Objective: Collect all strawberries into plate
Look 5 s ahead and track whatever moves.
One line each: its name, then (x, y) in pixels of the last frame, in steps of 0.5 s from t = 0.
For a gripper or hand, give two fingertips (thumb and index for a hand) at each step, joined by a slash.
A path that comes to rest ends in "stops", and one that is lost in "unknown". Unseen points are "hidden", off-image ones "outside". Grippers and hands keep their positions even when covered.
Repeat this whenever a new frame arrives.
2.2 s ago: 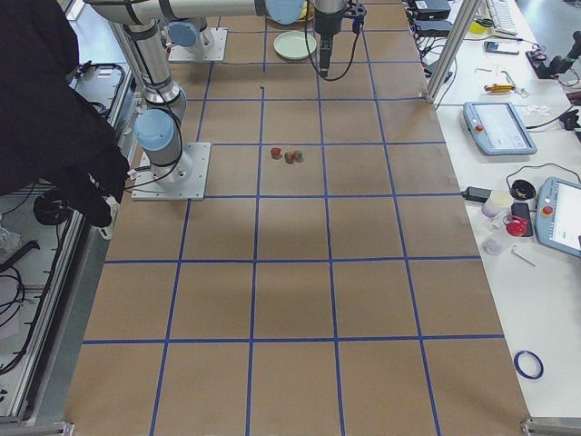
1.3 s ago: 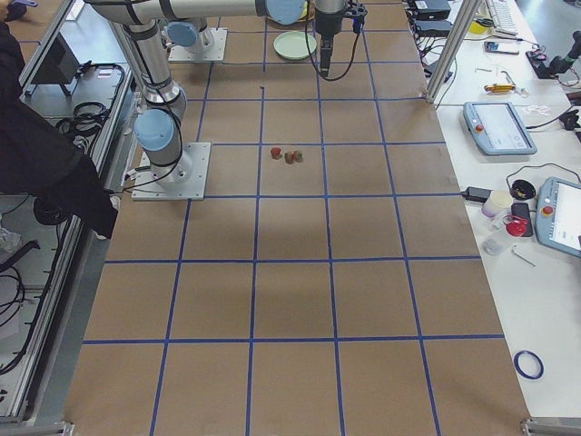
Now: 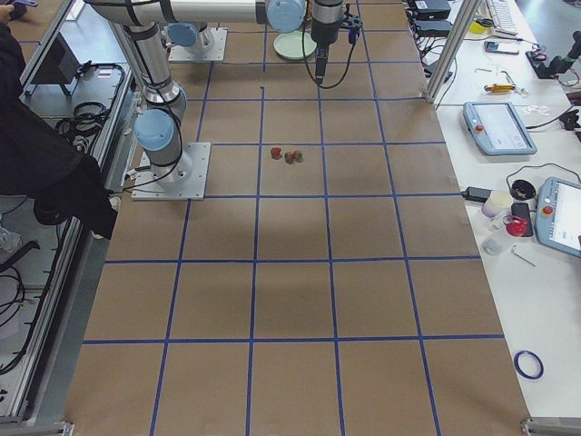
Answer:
red strawberry: (276, 153) (276, 153) (276, 153) (276, 153) (276, 153) (278, 150) (283, 143) (298, 109) (301, 100) (304, 91) (305, 88)
robot's right gripper: (321, 64)/(319, 82) (306, 87)/(304, 104) (288, 117)/(285, 134) (278, 138)/(272, 154) (277, 144)/(270, 159) (275, 151)/(272, 156) (286, 140)/(284, 146) (297, 106)/(296, 112) (301, 92)/(301, 97) (302, 88)/(301, 94) (301, 85)/(301, 95)

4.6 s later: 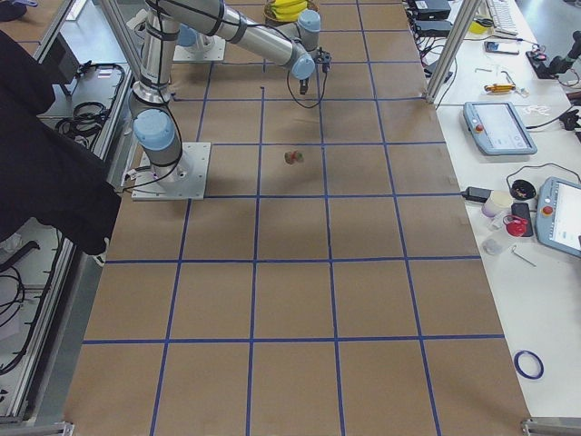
strawberry with green top: (298, 155) (298, 155) (298, 155) (298, 155) (298, 155) (298, 155) (300, 152) (303, 149) (306, 146) (300, 121) (294, 94)
robot's right gripper: (302, 88)/(301, 93) (301, 84)/(301, 95) (309, 88)/(308, 102) (316, 111)/(318, 126) (307, 135)/(309, 152) (295, 142)/(297, 159) (294, 147)/(296, 161) (295, 152)/(296, 160) (303, 145)/(304, 151) (306, 110)/(305, 116) (295, 91)/(294, 97)

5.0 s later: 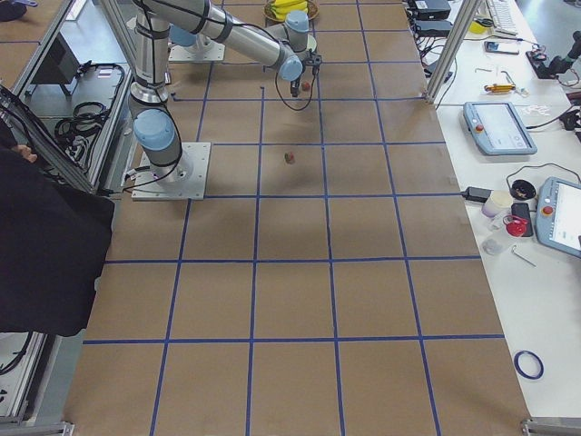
dark red strawberry: (289, 157) (289, 157) (289, 157) (289, 157) (289, 157) (289, 157) (289, 156) (290, 156) (294, 134) (299, 107) (300, 84)
robot's right gripper: (295, 91)/(294, 96) (286, 87)/(285, 92) (287, 82)/(285, 96) (298, 94)/(297, 108) (297, 118)/(300, 133) (287, 142)/(292, 160) (285, 148)/(289, 164) (289, 152)/(291, 160) (303, 134)/(304, 140) (309, 102)/(309, 108) (301, 78)/(301, 84)

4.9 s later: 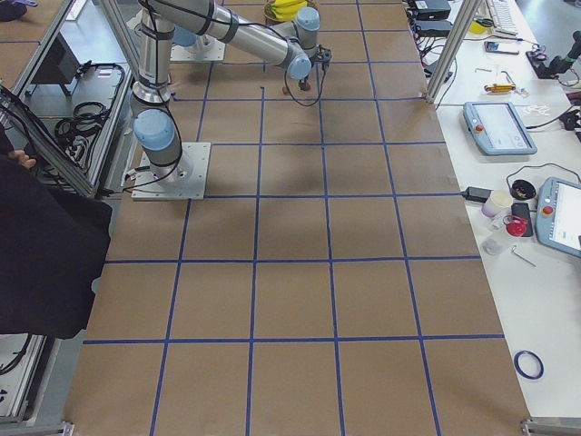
dark red strawberry: (302, 85) (294, 79) (290, 77) (289, 78) (289, 78) (289, 78) (289, 78) (289, 78) (290, 78) (291, 78) (293, 74)
robot's left gripper: outside outside outside outside outside/(304, 3) (299, 3)/(298, 15) (292, 20)/(291, 32) (291, 41)/(291, 53) (292, 54)/(292, 66) (291, 68)/(291, 79) (286, 75)/(285, 83)
robot's right gripper: (303, 83)/(302, 89) (294, 71)/(293, 77) (289, 73)/(288, 81) (295, 65)/(294, 80) (305, 65)/(303, 81) (316, 58)/(313, 74) (319, 50)/(314, 67) stops

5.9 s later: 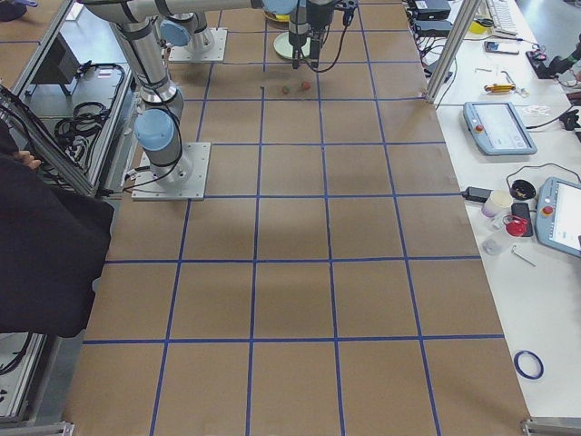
red strawberry: (306, 86) (306, 86) (306, 86) (306, 86) (306, 86) (306, 86) (306, 86) (305, 79) (304, 66) (295, 52) (288, 47)
dark red strawberry: (295, 65) (295, 48) (288, 49) stops
person's hand: (29, 153)/(40, 163) (31, 153)/(42, 163) (31, 154)/(42, 163) (31, 154)/(42, 163) (30, 154)/(42, 163) (29, 154)/(41, 163) (29, 153)/(41, 163) (28, 152)/(41, 162) (27, 151)/(40, 161) (40, 135)/(50, 146) (56, 109)/(66, 119)
robot's left gripper: (292, 64)/(292, 68) (292, 46)/(291, 51) (288, 45)/(287, 51) (298, 40)/(298, 54) (303, 55)/(306, 67) (305, 72)/(308, 84) (303, 81)/(305, 90) (305, 81)/(306, 85) (302, 63)/(302, 68) (291, 49)/(291, 54) (289, 44)/(288, 48)

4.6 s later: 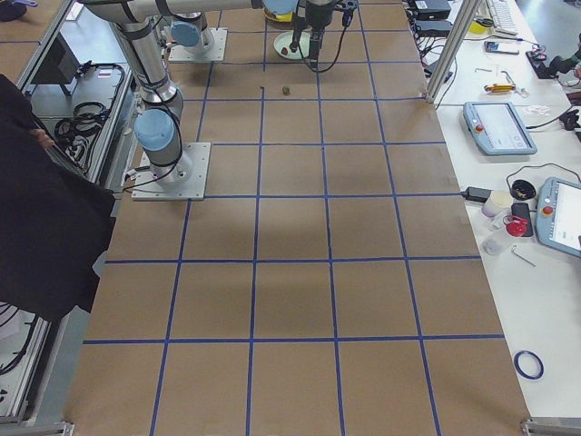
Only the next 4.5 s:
red strawberry: (293, 49) (286, 47) (281, 47) stops
strawberry with green top: (285, 90) (285, 90) (285, 90) (285, 90) (285, 90) (286, 90) (287, 90) (290, 82) (295, 68) (298, 59)
person's hand: (43, 132)/(53, 143) (59, 105)/(68, 114) (69, 91)/(76, 98) outside outside outside outside outside outside (5, 11)/(8, 6)
robot's left gripper: (290, 47)/(289, 51) (289, 43)/(288, 49) (296, 39)/(293, 52) (293, 54)/(293, 68) (287, 72)/(289, 85) (283, 81)/(286, 93) (283, 86)/(285, 92) (286, 83)/(287, 89) (292, 67)/(293, 72) (291, 50)/(291, 55)

